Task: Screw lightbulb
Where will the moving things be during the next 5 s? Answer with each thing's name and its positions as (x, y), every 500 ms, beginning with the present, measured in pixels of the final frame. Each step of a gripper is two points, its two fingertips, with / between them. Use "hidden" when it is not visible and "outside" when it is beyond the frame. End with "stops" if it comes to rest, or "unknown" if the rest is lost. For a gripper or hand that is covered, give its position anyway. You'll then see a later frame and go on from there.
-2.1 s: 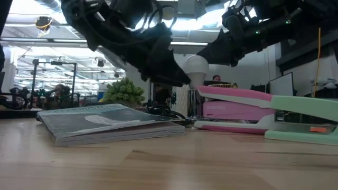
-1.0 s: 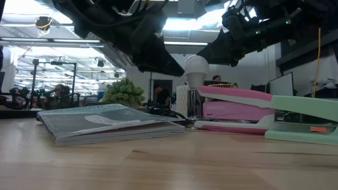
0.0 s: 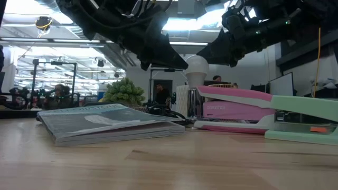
robot's left gripper: (186, 68)/(186, 68) (182, 70)/(182, 70) (180, 71)/(180, 71) (179, 61)/(179, 61) (178, 48)/(178, 48) (192, 61)/(192, 61) (193, 66)/(193, 66) (191, 68)/(191, 68) (188, 70)/(188, 70) (181, 76)/(181, 76) (180, 76)/(180, 76)
robot's right gripper: (198, 61)/(200, 66) (200, 60)/(200, 66) (200, 61)/(200, 67) (198, 60)/(199, 65) (198, 60)/(200, 65) (198, 60)/(200, 66) (199, 59)/(199, 65) (199, 58)/(199, 65) (201, 61)/(200, 68) (207, 68)/(204, 75) (208, 71)/(206, 78)

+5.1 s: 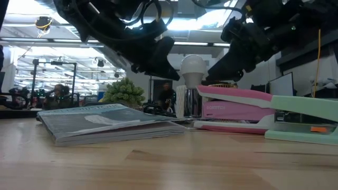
robot's left gripper: (178, 78)/(178, 78) (166, 62)/(166, 62) (172, 59)/(172, 59) (183, 60)/(183, 60) (183, 61)/(183, 61) (181, 62)/(181, 62) (181, 65)/(181, 65) (178, 58)/(178, 58) (184, 49)/(184, 49) (186, 67)/(186, 67) (181, 73)/(181, 73)
robot's right gripper: (209, 72)/(207, 79) (219, 52)/(218, 54) (216, 53)/(217, 54) (205, 66)/(205, 66) (205, 63)/(205, 64) (206, 62)/(205, 63) (207, 60)/(206, 61) (208, 51)/(207, 52) (204, 60)/(204, 61) (201, 66)/(201, 67) (204, 69)/(203, 70)

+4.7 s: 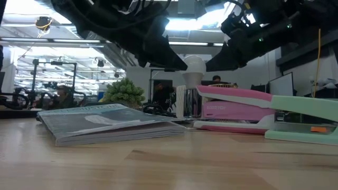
robot's left gripper: (185, 68)/(185, 68) (178, 75)/(178, 75) (169, 75)/(169, 75) (172, 55)/(172, 55) (178, 58)/(178, 58) (181, 58)/(181, 58) (181, 60)/(181, 60) (177, 65)/(177, 65) (173, 67)/(173, 67) (177, 47)/(177, 47) (186, 63)/(186, 63)
robot's right gripper: (202, 68)/(202, 69) (205, 68)/(204, 70) (206, 64)/(205, 65) (207, 57)/(207, 57) (207, 58)/(207, 59) (201, 66)/(201, 66) (201, 68)/(201, 68) (204, 68)/(203, 69) (205, 64)/(204, 65) (206, 46)/(206, 47) (201, 66)/(201, 67)

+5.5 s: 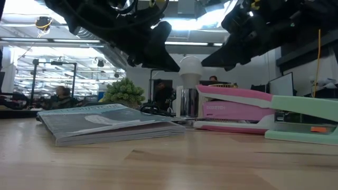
robot's left gripper: (178, 68)/(178, 68) (174, 64)/(174, 64) (180, 46)/(180, 46) (183, 62)/(183, 62) (177, 67)/(178, 67) (176, 63)/(176, 63) (180, 51)/(180, 51) (181, 67)/(181, 67) (176, 71)/(176, 71) (172, 72)/(172, 72) (172, 48)/(172, 48)
robot's right gripper: (204, 62)/(203, 63) (204, 53)/(204, 54) (203, 52)/(203, 53) (201, 63)/(201, 63) (203, 59)/(203, 59) (203, 50)/(203, 50) (202, 46)/(202, 46) (199, 62)/(199, 62) (201, 61)/(201, 61) (200, 51)/(199, 51) (201, 37)/(201, 38)

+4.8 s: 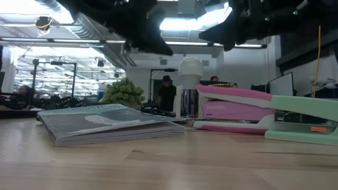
robot's left gripper: (171, 53)/(172, 53) (179, 48)/(179, 48) (184, 61)/(184, 61) (175, 73)/(175, 73) (168, 75)/(169, 75) (171, 53)/(171, 53) (180, 65)/(180, 65) (173, 74)/(173, 74) (171, 74)/(171, 74) (168, 73)/(168, 73) (168, 48)/(168, 48)
robot's right gripper: (200, 36)/(200, 36) (202, 53)/(202, 53) (200, 65)/(200, 66) (202, 65)/(202, 65) (200, 55)/(200, 55) (201, 44)/(201, 44) (198, 68)/(198, 68) (198, 65)/(198, 66) (200, 63)/(199, 64) (198, 57)/(198, 58) (200, 44)/(200, 45)

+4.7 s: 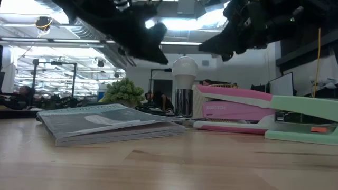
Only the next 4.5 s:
robot's left gripper: (167, 62)/(167, 62) (173, 52)/(173, 52) (177, 65)/(177, 65) (173, 68)/(173, 68) (168, 71)/(168, 71) (172, 62)/(172, 62) (175, 70)/(175, 70) (172, 74)/(172, 74) (171, 65)/(171, 65) (167, 28)/(167, 28)
robot's right gripper: (200, 47)/(199, 48) (200, 50)/(200, 50) (197, 64)/(197, 64) (198, 61)/(198, 61) (197, 50)/(197, 51) (196, 54)/(196, 54) (195, 64)/(195, 64) (196, 62)/(196, 62) (198, 45)/(198, 45) (212, 4)/(212, 5)

